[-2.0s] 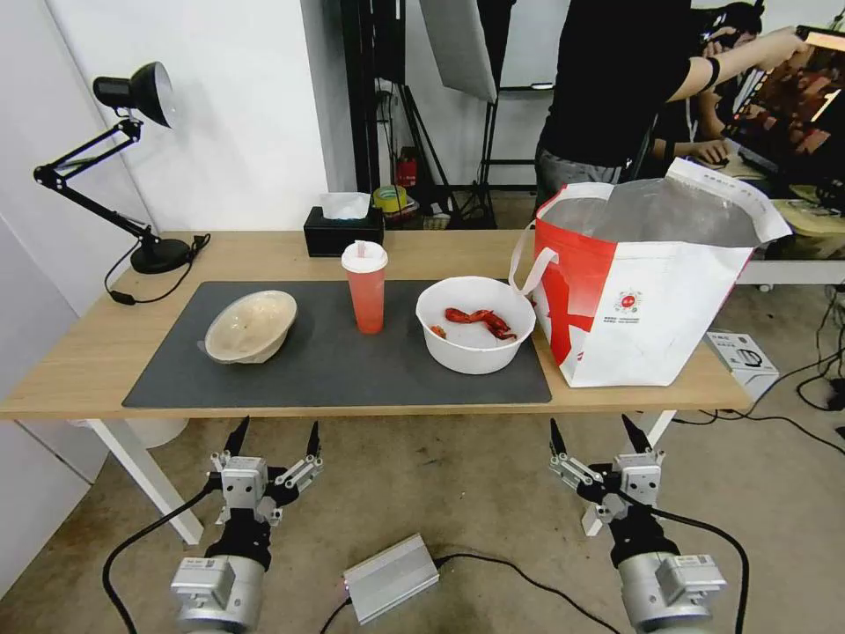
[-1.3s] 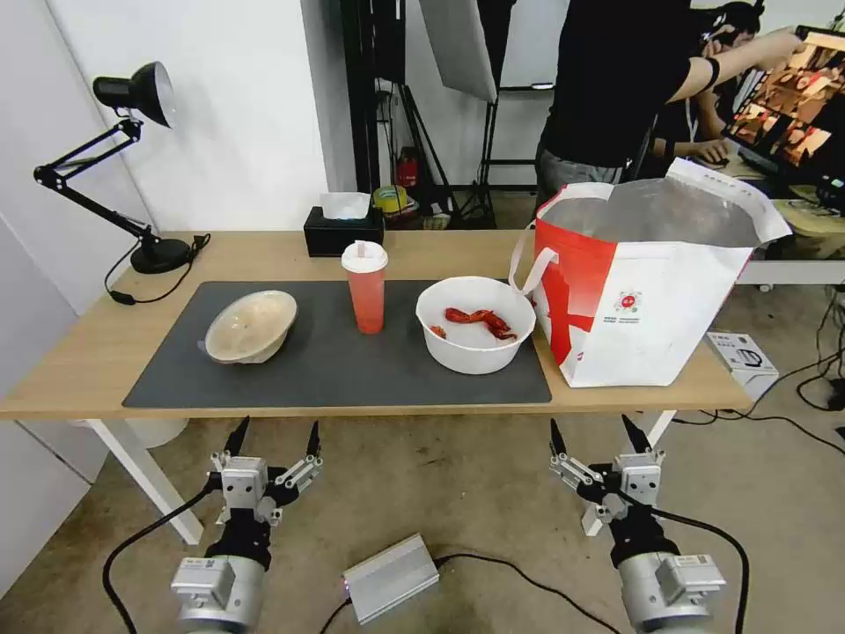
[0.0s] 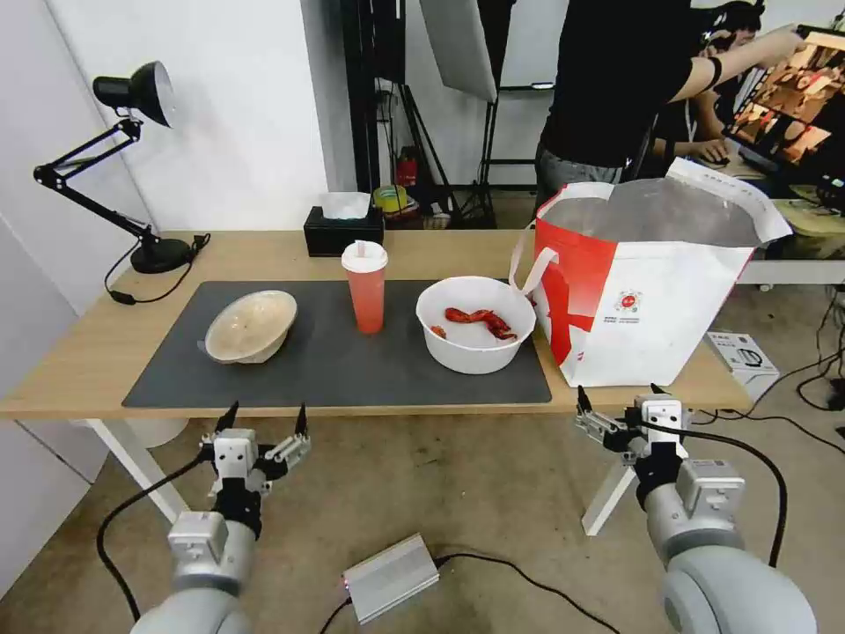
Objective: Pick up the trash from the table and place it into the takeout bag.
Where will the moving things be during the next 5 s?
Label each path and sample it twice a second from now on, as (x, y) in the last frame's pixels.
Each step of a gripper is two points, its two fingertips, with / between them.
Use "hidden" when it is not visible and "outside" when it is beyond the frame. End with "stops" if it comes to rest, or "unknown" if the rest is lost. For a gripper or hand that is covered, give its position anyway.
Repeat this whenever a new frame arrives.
robot's left gripper: (234, 406)/(304, 407) (238, 426)/(308, 430) (229, 428)/(300, 430) (222, 427)/(294, 426) (219, 427)/(290, 424) (215, 426)/(287, 423) (213, 423)/(285, 419) stops
robot's right gripper: (654, 388)/(581, 389) (658, 373)/(584, 376) (626, 339)/(555, 346) (566, 301)/(506, 325) (512, 310)/(469, 351) (515, 286)/(478, 326) (501, 286)/(467, 322) (483, 289)/(448, 323) (472, 301)/(437, 335) (467, 314)/(431, 347) (468, 325)/(432, 357)

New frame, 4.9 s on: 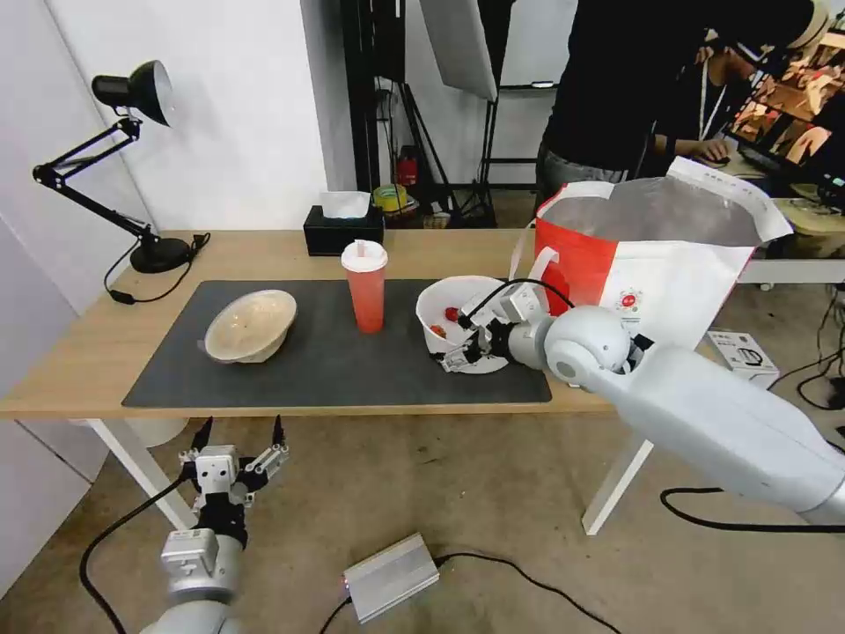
white plastic bowl with food scraps: (475, 324) (475, 324) (475, 324) (475, 324) (484, 319) (485, 318) (477, 319) (469, 328) (460, 328) (456, 310) (454, 281)
robot's right gripper: (467, 324)/(432, 356) (470, 325)/(434, 357) (478, 322)/(442, 353) (479, 322)/(443, 352) (461, 333)/(443, 348) (447, 344)/(447, 344) (443, 348)/(442, 348) (429, 352)/(429, 352) (414, 347)/(414, 347) (403, 341)/(403, 342) (402, 320)/(401, 320)

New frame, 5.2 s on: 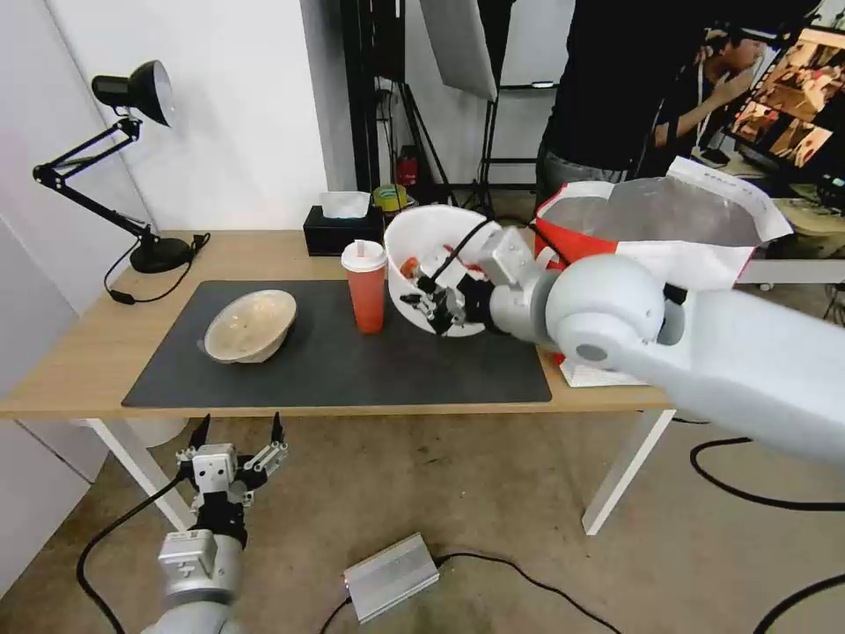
white plastic bowl with food scraps: (453, 269) (466, 232) (506, 177) (557, 155) (606, 160) (645, 174) (662, 194) (668, 198) (671, 192) (675, 186) (673, 185)
robot's right gripper: (403, 303)/(403, 303) (412, 265)/(411, 265) (443, 209)/(443, 209) (506, 147)/(506, 147) (552, 159)/(552, 159) (586, 196)/(586, 196) (594, 221)/(594, 221) (599, 229)/(599, 230) (603, 219)/(603, 220) (607, 205)/(607, 205) (602, 207)/(602, 207)

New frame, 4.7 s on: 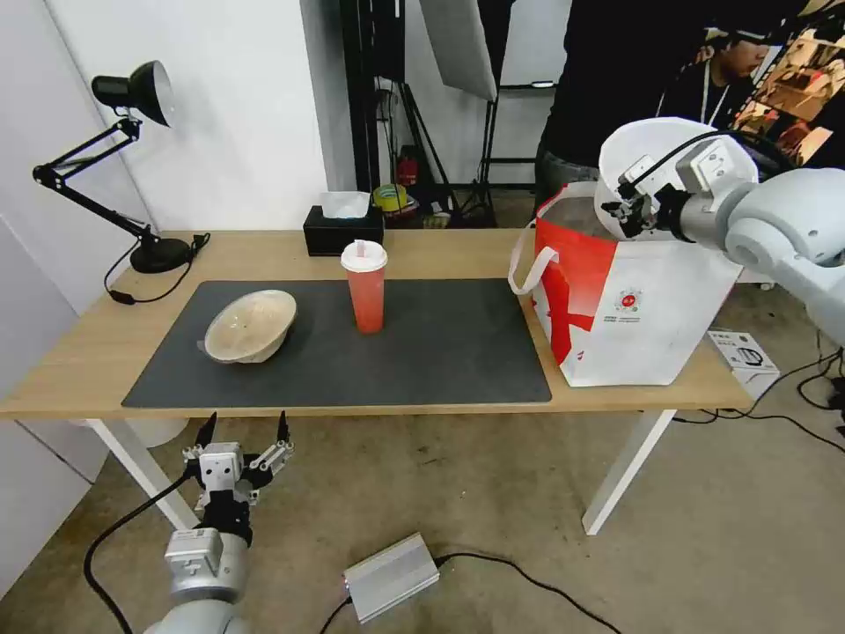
white plastic bowl with food scraps: (676, 184) (671, 186) (665, 188) (662, 192) (658, 196) (654, 203) hidden hidden hidden hidden hidden
robot's right gripper: (605, 205)/(605, 206) (599, 210)/(599, 210) (595, 213)/(595, 214) (597, 218)/(597, 218) (598, 223)/(597, 223) (597, 229)/(597, 230) (605, 222)/(589, 238) (616, 206)/(579, 247) (636, 142)/(579, 184) (626, 70)/(557, 109) (542, 140)/(477, 181)

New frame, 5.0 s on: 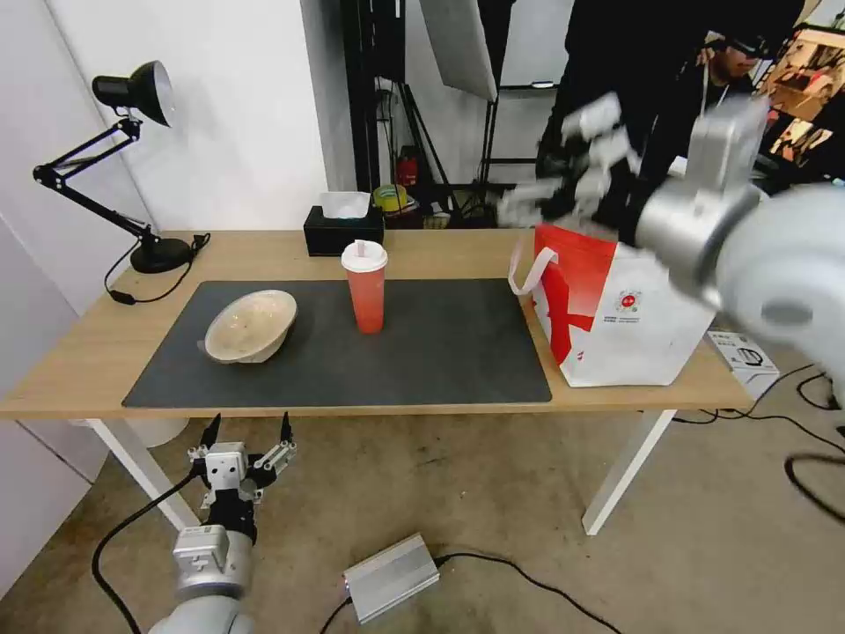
robot's right gripper: (542, 140)/(477, 181) (562, 215)/(496, 259) (595, 272)/(524, 303) (651, 327)/(575, 344) (654, 384)/(579, 389) (647, 408)/(576, 409) (641, 416)/(571, 418) (635, 417)/(565, 421) (588, 371)/(523, 384) (513, 312)/(457, 333) (461, 294)/(411, 313)

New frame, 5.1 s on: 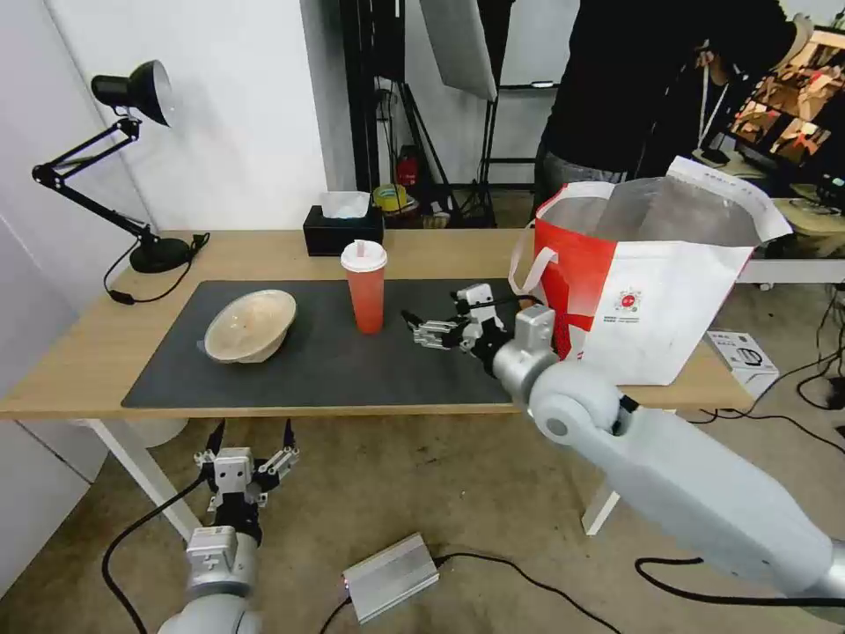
robot's right gripper: (456, 294)/(407, 313) (424, 301)/(377, 318) (410, 303)/(363, 318) (417, 298)/(371, 309) (418, 301)/(372, 310) (410, 300)/(366, 310) (407, 296)/(363, 306) (400, 296)/(356, 307) (393, 293)/(350, 304) (387, 291)/(344, 303) (386, 289)/(343, 301)

